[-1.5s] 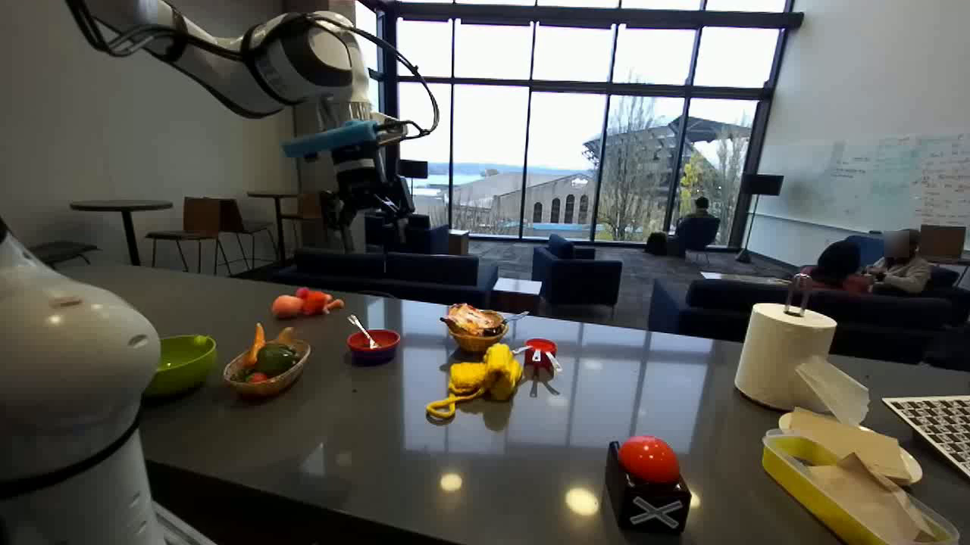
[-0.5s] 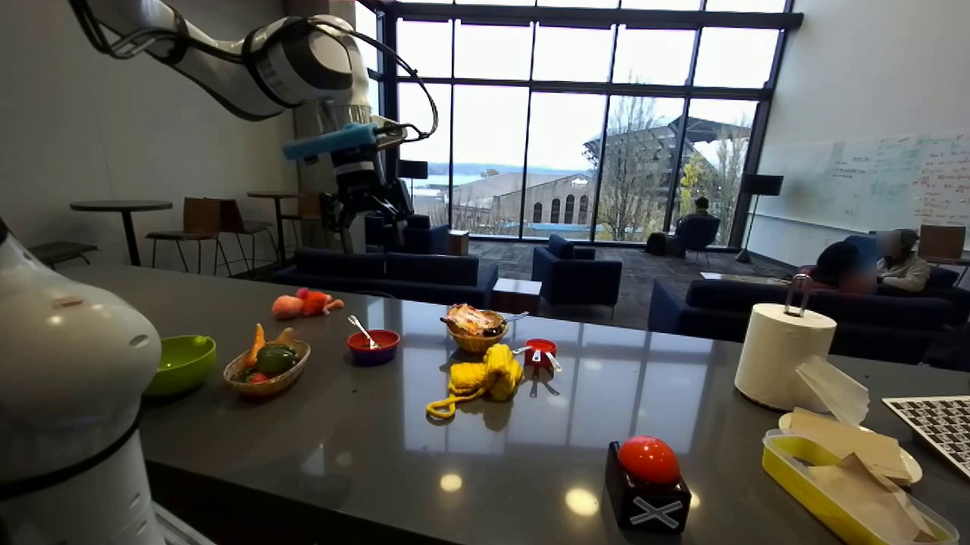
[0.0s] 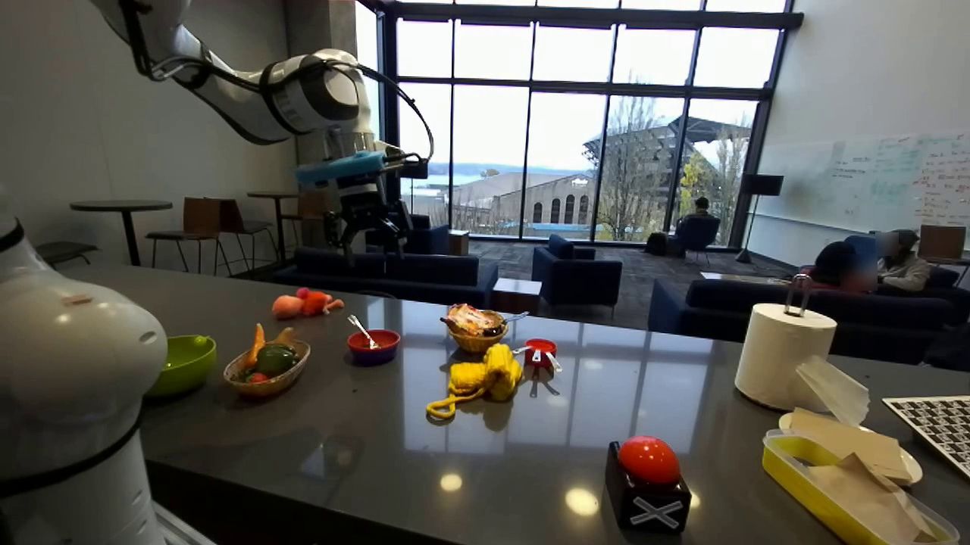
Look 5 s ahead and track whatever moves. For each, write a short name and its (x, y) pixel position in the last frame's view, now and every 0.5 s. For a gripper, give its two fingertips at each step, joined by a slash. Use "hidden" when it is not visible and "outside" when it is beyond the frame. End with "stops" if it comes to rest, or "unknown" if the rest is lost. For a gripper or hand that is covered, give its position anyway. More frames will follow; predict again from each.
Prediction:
robot gripper: (349, 265)/(402, 259) (362, 269)/(411, 264) (376, 273)/(421, 270) (381, 280)/(423, 277) (375, 288)/(414, 287) (359, 296)/(395, 296) (352, 310)/(383, 309) (352, 321)/(383, 318) (349, 325)/(380, 322) (348, 324)/(372, 323) (356, 324)/(367, 324)

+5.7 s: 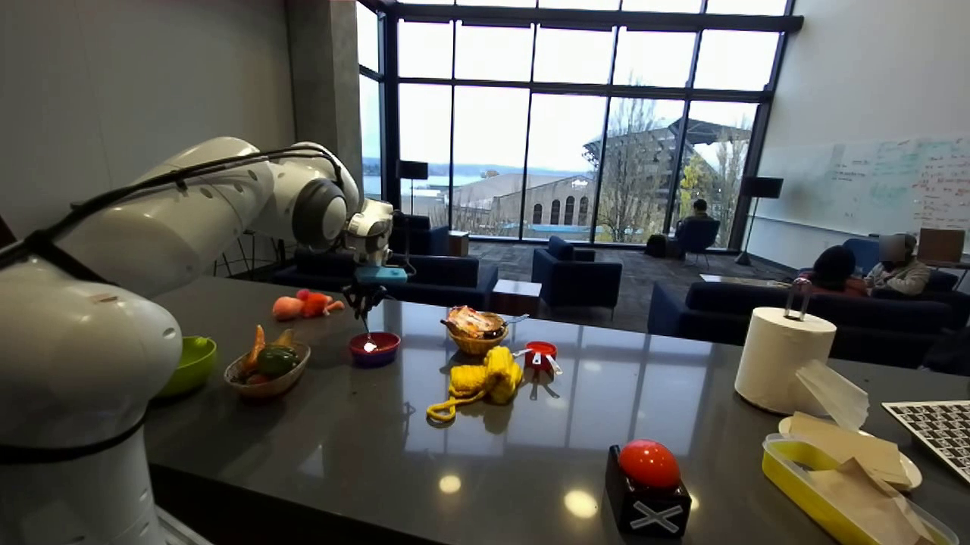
metal spoon: (365, 330) (374, 323) (381, 317) (381, 316) (373, 323) (363, 331) stops
robot gripper: (361, 318)/(367, 318) (368, 307)/(374, 307) (375, 298)/(381, 298) (375, 297)/(381, 297) (372, 297)/(378, 297) (370, 298)/(376, 298) (354, 301)/(375, 301) (336, 303)/(369, 304) (336, 311)/(368, 308) (343, 319)/(371, 313) (343, 327)/(370, 321)

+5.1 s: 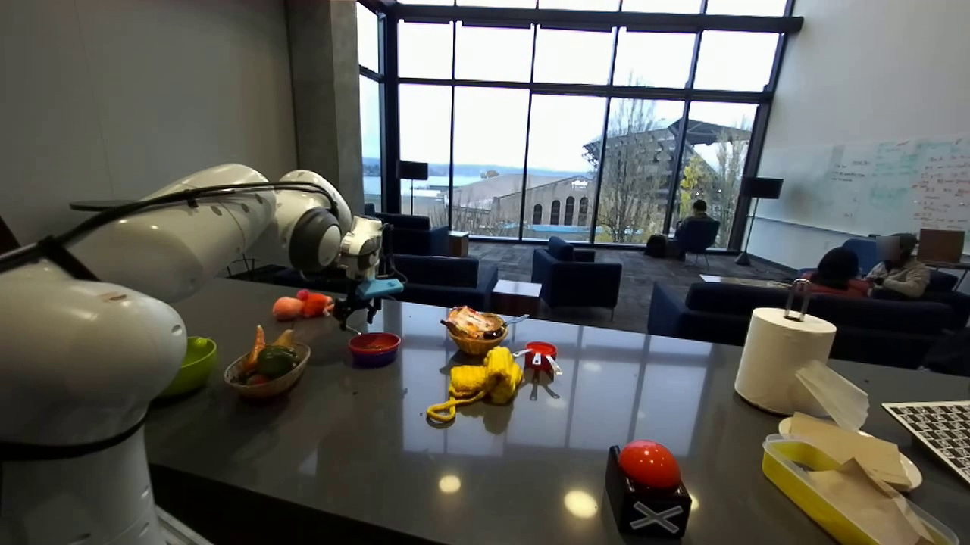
robot gripper: (343, 329)/(370, 322) (341, 337)/(367, 332) (346, 337)/(365, 333) (352, 336)/(364, 333) (357, 333)/(363, 331) (360, 320)/(368, 318) (364, 307)/(373, 305) (361, 302)/(376, 300) (346, 314)/(376, 311) (338, 325)/(368, 322) (336, 330)/(365, 327)

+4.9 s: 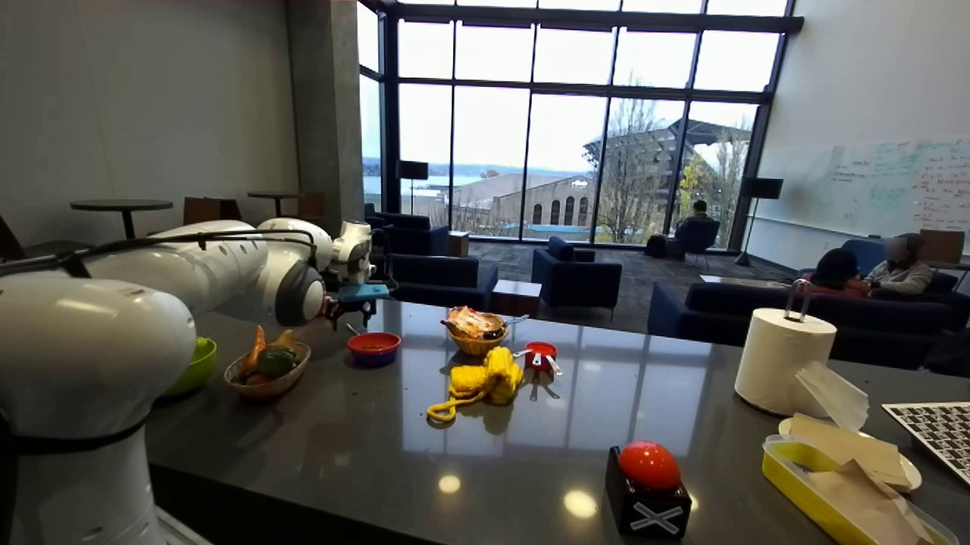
metal spoon: (358, 333) (359, 332) (360, 331) (362, 328) (366, 318) (369, 297) (384, 279) (389, 270) (392, 262) (392, 255) (387, 253)
robot gripper: (335, 330)/(365, 327) (343, 330)/(364, 328) (350, 330)/(363, 329) (357, 329)/(363, 329) (361, 320)/(367, 320) (365, 299)/(371, 299) (380, 280)/(386, 280) (385, 270)/(391, 270) (388, 262)/(394, 262) (388, 255)/(394, 255) (384, 251)/(390, 251)

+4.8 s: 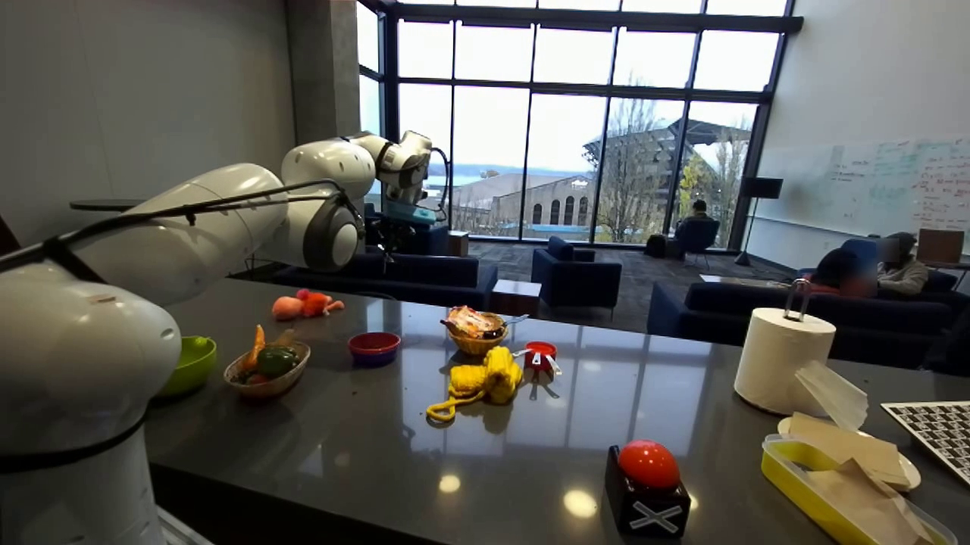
metal spoon: (390, 251) (384, 256) (380, 257) (377, 259) (383, 260) (400, 255) (408, 251) (405, 251) (410, 261) (416, 275) (424, 295)
robot gripper: (385, 251)/(391, 251) (382, 250)/(388, 250) (377, 250)/(383, 251) (373, 250)/(379, 251) (378, 251)/(384, 252) (394, 250)/(401, 250) (402, 248)/(408, 247) (399, 250)/(405, 248) (402, 260)/(408, 258) (407, 272)/(413, 271) (417, 290)/(423, 290)

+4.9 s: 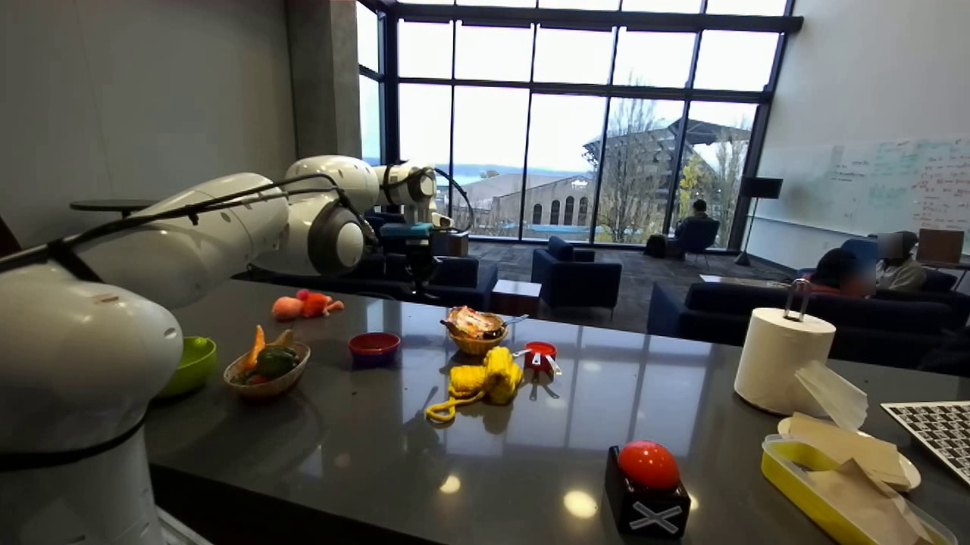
metal spoon: (424, 294) (421, 301) (416, 301) (401, 300) (379, 296) (355, 287) (349, 285) (363, 291) (375, 303) (378, 317) (377, 329)
robot gripper: (417, 289)/(423, 289) (417, 297)/(423, 297) (413, 297)/(419, 297) (400, 294)/(406, 294) (375, 287)/(381, 288) (352, 276)/(358, 279) (345, 273)/(351, 276) (361, 279)/(367, 281) (374, 291)/(380, 293) (378, 306)/(384, 307) (377, 319)/(383, 320)

